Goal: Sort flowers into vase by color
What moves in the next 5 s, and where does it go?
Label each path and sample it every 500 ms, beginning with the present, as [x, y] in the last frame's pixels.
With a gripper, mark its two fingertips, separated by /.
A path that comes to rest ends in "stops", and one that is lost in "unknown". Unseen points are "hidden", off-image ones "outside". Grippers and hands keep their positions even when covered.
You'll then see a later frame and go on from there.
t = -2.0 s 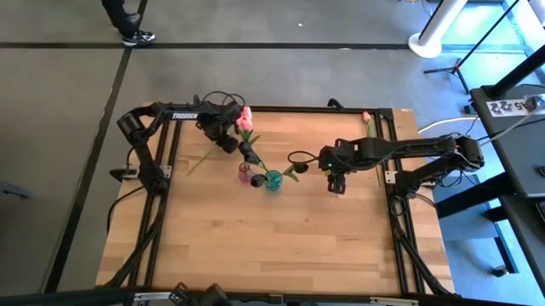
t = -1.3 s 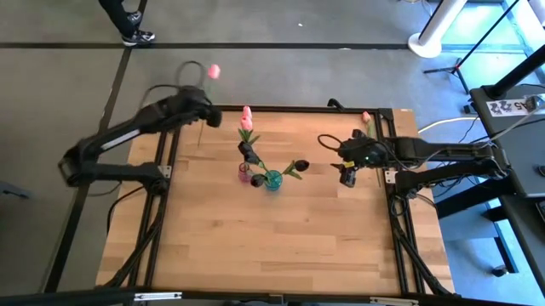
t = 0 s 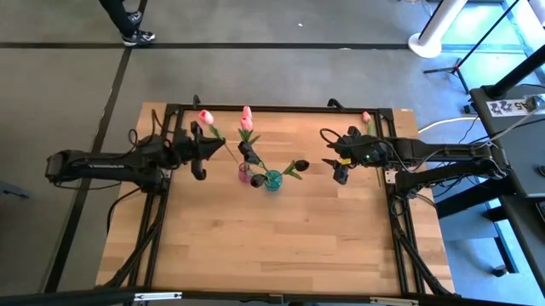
pink tulip: [220, 139] [228, 141] [237, 143] stops
pink tulip: [372, 147] [372, 147] [372, 147] [372, 147] [372, 147] [372, 147] [372, 147] [373, 151] [375, 158] stops
robot's left gripper: [224, 141]/[224, 141] [233, 142]/[233, 143] [235, 146]/[237, 151] [224, 144]/[226, 152] [224, 169]/[223, 177] [230, 197]/[227, 205] [227, 206]/[225, 215] [221, 214]/[219, 222] [219, 211]/[219, 219] [220, 207]/[219, 216] [220, 205]/[220, 213]
robot's right gripper: [323, 160]/[327, 147] [323, 160]/[327, 148] [323, 162]/[327, 149] [326, 144]/[338, 133] [351, 130]/[364, 127] [362, 122]/[368, 121] [369, 127]/[374, 127] [370, 135]/[373, 135] [368, 148]/[368, 148] [373, 149]/[379, 148] [374, 150]/[379, 150]

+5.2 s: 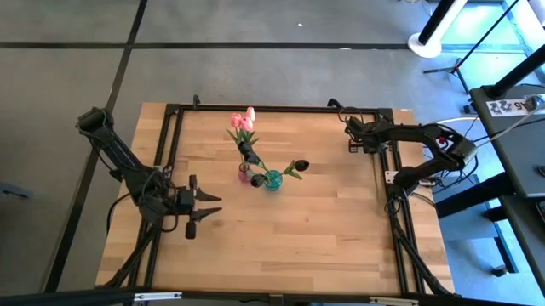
pink tulip: [373, 154] [328, 120] [303, 105] [290, 108] [271, 121] [266, 133] [257, 141] [255, 146] [252, 150] stops
robot's left gripper: [222, 201]/[222, 209] [209, 156]/[211, 164] [220, 150]/[222, 161] [225, 153]/[228, 164] [224, 151]/[227, 161] [224, 150]/[227, 161] [224, 150]/[227, 160] [222, 145]/[225, 155] stops
robot's right gripper: [373, 151]/[374, 151] [328, 114]/[328, 114] [304, 99]/[304, 99] [290, 103]/[290, 103] [272, 116]/[272, 116] [267, 129]/[267, 129] [258, 133]/[258, 133] [253, 139]/[253, 139] [251, 147]/[251, 146] [252, 157]/[251, 147] [254, 154]/[254, 140]

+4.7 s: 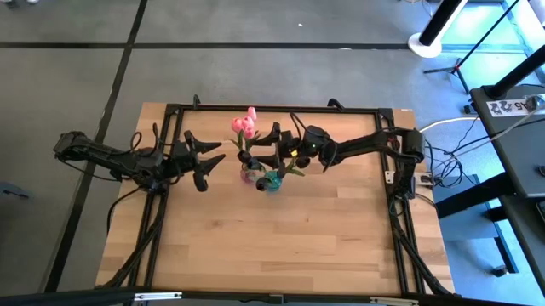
black tulip: [290, 169] [291, 169] [296, 167] [276, 162] [259, 159] stops
robot's left gripper: [222, 145]/[225, 155] [222, 145]/[225, 155] [218, 147]/[221, 157] [213, 172]/[210, 184] [216, 175]/[213, 186] stops
robot's right gripper: [252, 157]/[251, 144] [256, 150]/[256, 135] [277, 132]/[278, 117] [330, 136]/[333, 126] [348, 149]/[350, 139] [343, 163]/[344, 154] stops

